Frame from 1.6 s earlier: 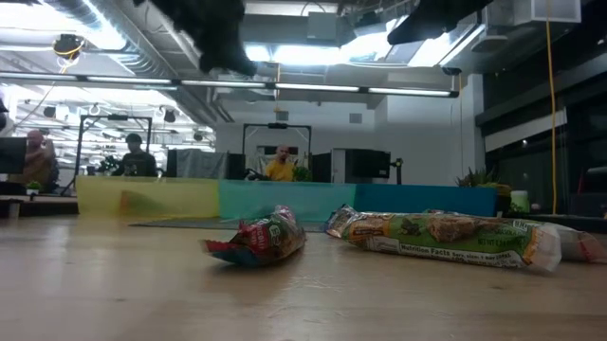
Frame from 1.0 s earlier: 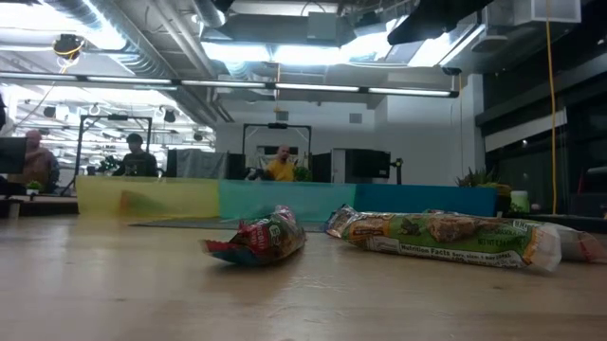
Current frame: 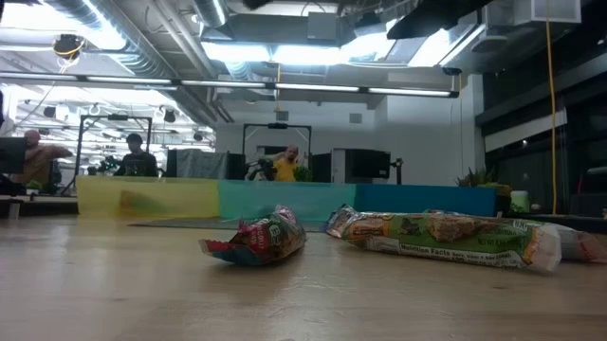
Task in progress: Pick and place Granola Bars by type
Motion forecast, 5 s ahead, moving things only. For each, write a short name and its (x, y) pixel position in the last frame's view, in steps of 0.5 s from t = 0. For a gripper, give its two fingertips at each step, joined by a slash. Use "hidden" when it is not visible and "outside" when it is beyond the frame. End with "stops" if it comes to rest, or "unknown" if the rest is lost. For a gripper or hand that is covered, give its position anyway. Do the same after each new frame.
red granola bar: (260, 238) (260, 238) (260, 238) (254, 238) (259, 158) (304, 37) (275, 27) (217, 55) (171, 116) (145, 159) (138, 184)
robot's left gripper: outside (312, 70)/(340, 37) (263, 202)/(310, 191) (259, 234)/(304, 231) (274, 214)/(283, 213) (330, 51)/(334, 48) (260, 50)/(263, 49) (199, 57)/(200, 57) (184, 113)/(185, 113) (140, 171)/(141, 171) (142, 173)/(146, 175)
robot's right gripper: (389, 34)/(386, 37) (390, 34)/(386, 36) (395, 40)/(390, 41) (399, 43)/(394, 45) (401, 46)/(395, 47) (399, 44)/(393, 45) (398, 43)/(393, 45) (396, 51)/(394, 54) stops

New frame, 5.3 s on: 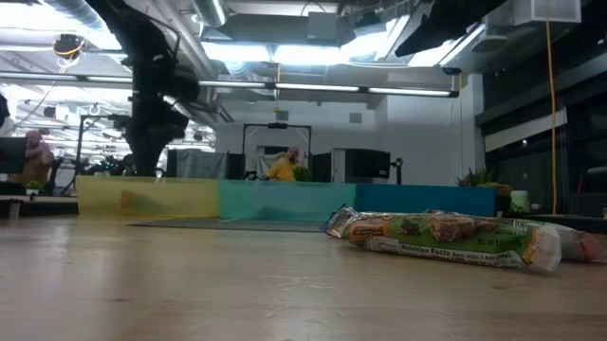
white and orange granola bar: hidden hidden hidden hidden hidden hidden (400, 107) hidden hidden hidden (333, 71)
robot's left gripper: (144, 168)/(151, 171) (182, 101)/(190, 101) (198, 73)/(206, 70) (202, 70)/(209, 68) (204, 70)/(210, 67) stops
robot's right gripper: (398, 51)/(395, 56) (426, 56)/(419, 72) (427, 109)/(437, 131) (434, 183)/(465, 192) (450, 231)/(475, 228) (440, 229)/(449, 229) (425, 187)/(426, 187) (368, 8)/(368, 8) outside outside (329, 77)/(329, 78)

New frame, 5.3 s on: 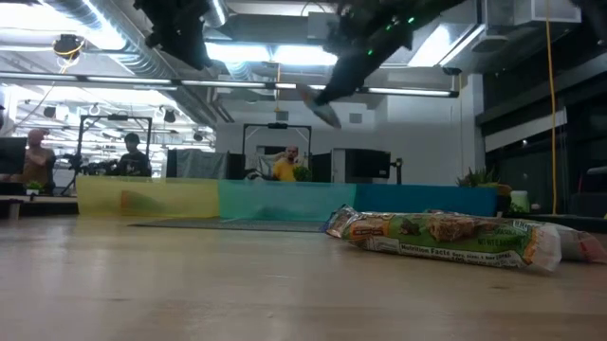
white and orange granola bar: (319, 106) (317, 147) (315, 187) hidden hidden hidden hidden hidden hidden hidden hidden
white and red granola bar: (520, 237) (520, 237) (520, 237) (520, 237) (520, 237) (520, 237) (520, 237) (520, 237) (520, 237) (519, 226) (517, 208)
robot's right gripper: (317, 103)/(317, 103) (309, 165)/(309, 165) (309, 185)/(309, 185) (309, 175)/(310, 176) (326, 114)/(326, 117) (408, 21)/(408, 28) (438, 54)/(443, 69) (458, 147)/(482, 163) (492, 231)/(515, 228) (493, 267)/(518, 257) (508, 241)/(514, 238)

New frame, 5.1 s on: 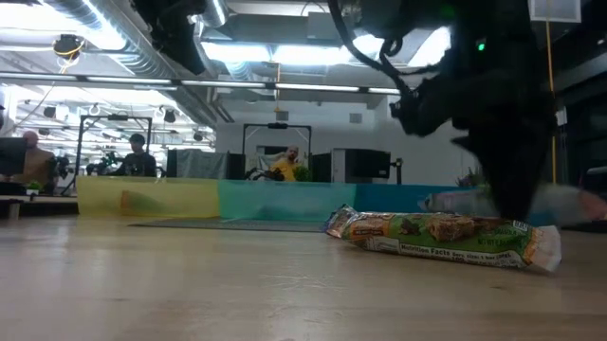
white and red granola bar: (517, 205) (463, 110) (374, 48) (314, 16) (307, 13) (306, 13) (298, 10) (273, 24) (239, 51) (205, 78) (185, 110)
robot's left gripper: (199, 74)/(203, 72) (197, 76)/(200, 73) (245, 25)/(244, 13) outside outside outside outside outside (289, 11)/(289, 10) (226, 69)/(227, 68) (203, 94)/(204, 93)
robot's right gripper: (514, 228)/(517, 226) (483, 127)/(485, 127) (334, 31)/(337, 32) (295, 24)/(297, 25) (285, 18)/(286, 20) (284, 18)/(285, 19) (283, 14)/(284, 16) outside/(299, 3) outside/(349, 6) (384, 76)/(384, 75) (387, 66)/(388, 66)

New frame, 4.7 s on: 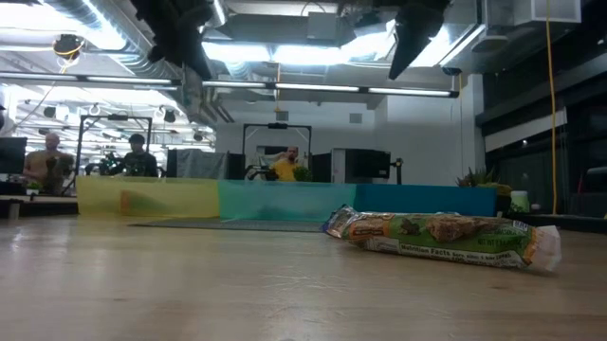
white and red granola bar: (192, 89) (181, 124) (183, 168) (190, 179) (188, 190) (182, 201) stops
robot's left gripper: (208, 80)/(209, 79) (198, 109)/(199, 109) (195, 164)/(196, 164) (214, 187)/(215, 187) (213, 164)/(221, 163) (217, 107)/(227, 102) (226, 56)/(232, 46) (227, 51)/(232, 39) (226, 50)/(228, 39) stops
robot's right gripper: (389, 79)/(390, 80) (387, 64)/(389, 65) (388, 65)/(389, 67) (390, 66)/(391, 68) (389, 66)/(391, 68) (387, 64)/(388, 66) (404, 82)/(397, 91) (417, 43)/(392, 56) (411, 74)/(384, 95) (346, 159)/(359, 180) (340, 233)/(367, 238)

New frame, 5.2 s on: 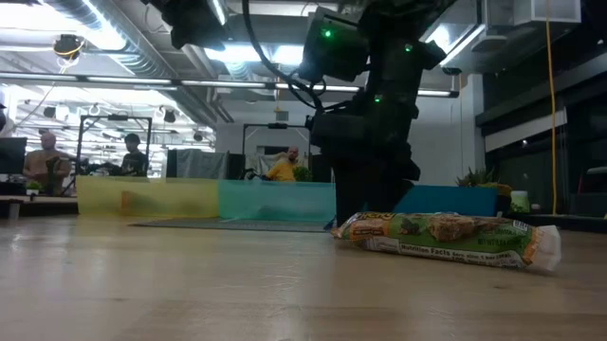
blue and silver granola bar: (370, 224) hidden (382, 82) (374, 63) (383, 78) (392, 93) (397, 102) hidden hidden hidden hidden
robot's left gripper: (225, 51)/(227, 40) (225, 50)/(227, 40) (225, 50)/(227, 41) (225, 51)/(227, 41) (224, 53)/(226, 43) (220, 58)/(225, 50) (220, 58)/(225, 50) (217, 61)/(223, 52) (216, 62)/(222, 53) (217, 65)/(224, 56) (220, 72)/(226, 65)
robot's right gripper: (339, 232)/(366, 236) (358, 215)/(364, 216) (340, 65)/(343, 68) (364, 71)/(366, 72) (382, 95)/(383, 96) (378, 96)/(379, 97) (380, 97)/(381, 98) (392, 169)/(393, 170) (401, 189)/(401, 189) (402, 190)/(403, 190) (402, 178)/(405, 178)

